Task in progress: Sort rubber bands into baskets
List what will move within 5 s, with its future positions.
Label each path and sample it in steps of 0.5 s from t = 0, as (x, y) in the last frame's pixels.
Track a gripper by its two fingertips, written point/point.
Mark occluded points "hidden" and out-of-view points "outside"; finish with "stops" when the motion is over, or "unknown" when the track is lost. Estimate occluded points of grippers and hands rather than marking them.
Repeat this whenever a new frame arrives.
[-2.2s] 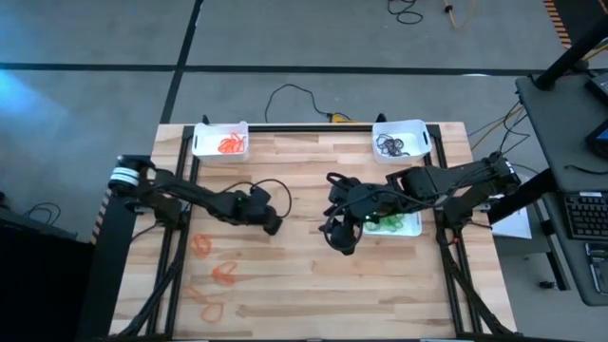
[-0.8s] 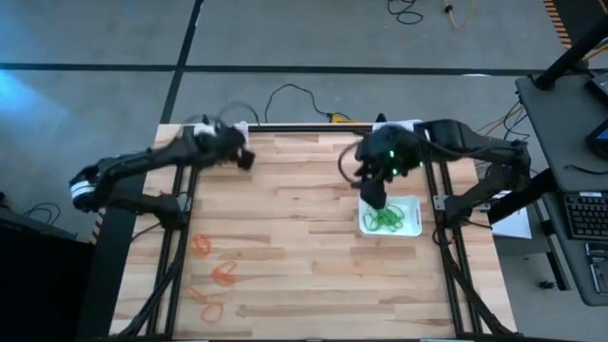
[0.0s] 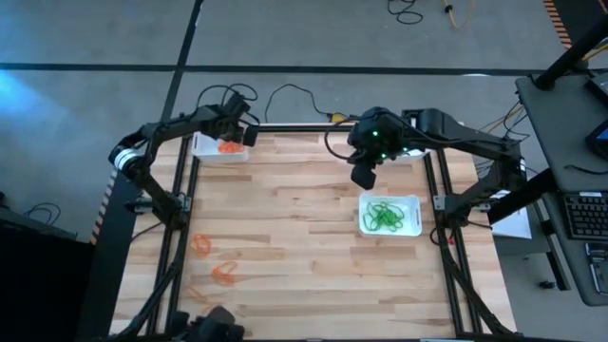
orange rubber band: (225, 269) (225, 269) (225, 269) hidden hidden hidden hidden hidden hidden (231, 143) (231, 144)
robot's left gripper: (232, 135)/(236, 136) (240, 159)/(249, 165) (222, 232)/(229, 239) (225, 258)/(230, 267) (227, 263)/(228, 268) (222, 261)/(222, 262) (230, 226)/(230, 226) (224, 137)/(224, 137) (224, 135)/(224, 135) (224, 134)/(230, 136) (235, 197)/(240, 204)
robot's right gripper: (348, 161)/(348, 161) (352, 169)/(352, 169) stops

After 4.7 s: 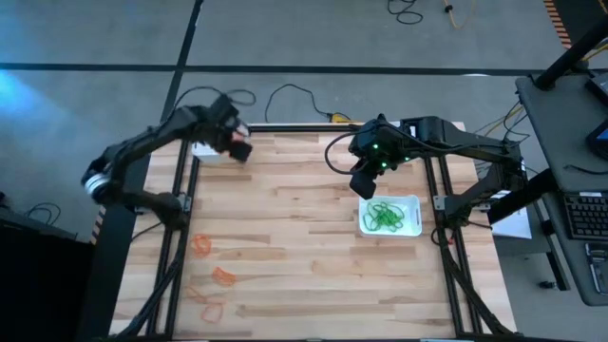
robot's left gripper: (233, 150)/(240, 153) (224, 232)/(227, 241) (211, 262)/(215, 269) (214, 265)/(217, 269) (214, 266)/(216, 270) (215, 271)/(217, 275) (230, 258)/(230, 258) (245, 209)/(245, 209) (245, 202)/(246, 205) (255, 204)/(258, 215) (254, 210)/(254, 213)

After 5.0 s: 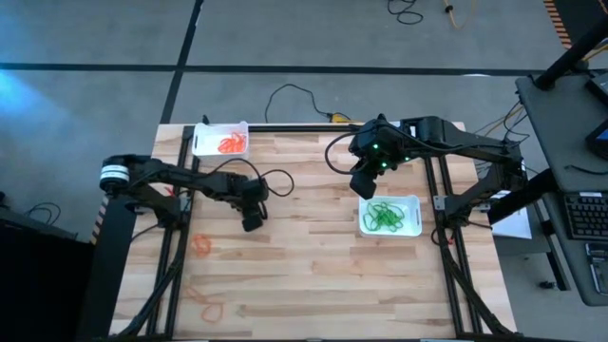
orange rubber band: hidden (245, 213) (245, 213) (245, 213) (245, 213) (245, 213) hidden hidden hidden (255, 195) (250, 185)
robot's left gripper: (254, 210)/(254, 213) (254, 173)/(254, 173) (227, 133)/(227, 133) (230, 142)/(236, 145) (239, 160)/(248, 171) (244, 195)/(251, 205) (237, 201)/(246, 208) (238, 199)/(244, 204) (246, 203)/(246, 203) (256, 185)/(256, 185) (245, 179)/(245, 179)

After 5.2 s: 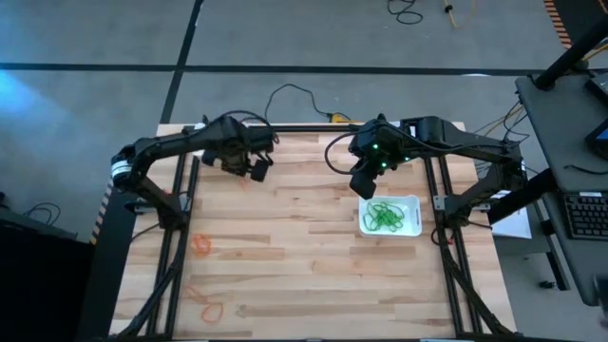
orange rubber band: (243, 180) (226, 143) stops
orange rubber band: (200, 245) (200, 245) (200, 245) (200, 245) (200, 245) (200, 245) (200, 245) (201, 245) (203, 244) hidden (235, 239)
robot's left gripper: (237, 172)/(237, 172) (224, 131)/(224, 131) (219, 140)/(220, 141) (217, 138)/(229, 142) (225, 191)/(235, 197) (207, 226)/(217, 235) (206, 226)/(215, 236) (198, 229)/(206, 240) (201, 237)/(206, 245) (216, 241)/(217, 241) (260, 238)/(260, 238)

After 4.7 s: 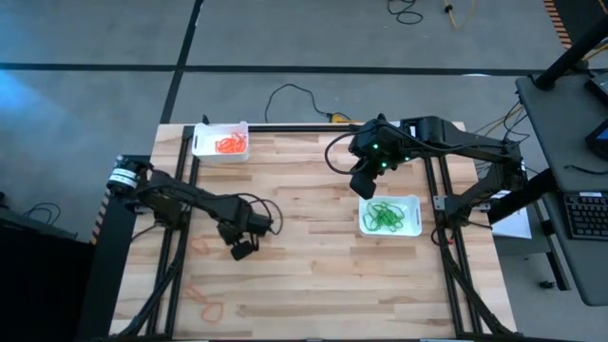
robot's left gripper: (229, 238)/(229, 238) (275, 230)/(275, 230) (256, 169)/(256, 169) (224, 129)/(224, 129) (224, 141)/(226, 142) (213, 132)/(224, 136) (221, 170)/(232, 175) (225, 222)/(234, 231) (224, 228)/(231, 233) (232, 227)/(237, 229) (237, 227)/(238, 227)

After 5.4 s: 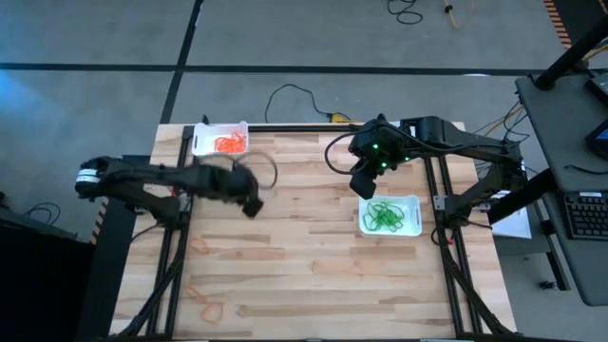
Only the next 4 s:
white plastic basket: (220, 142) (220, 142) (220, 145) (219, 153) stops
orange rubber band: (234, 142) (234, 142) (234, 145) (234, 153) stops
orange rubber band: (231, 144) (231, 144) (230, 147) (230, 156) stops
orange rubber band: (225, 146) (225, 146) hidden hidden hidden (224, 159) stops
orange rubber band: hidden (224, 141) hidden hidden hidden (222, 154) stops
robot's left gripper: (247, 195)/(247, 195) (218, 124)/(218, 124) (218, 139)/(222, 139) (215, 157)/(225, 164) (217, 197)/(226, 205) (210, 235)/(211, 248) (201, 234)/(200, 244) (199, 238)/(198, 241) (216, 243)/(216, 243)

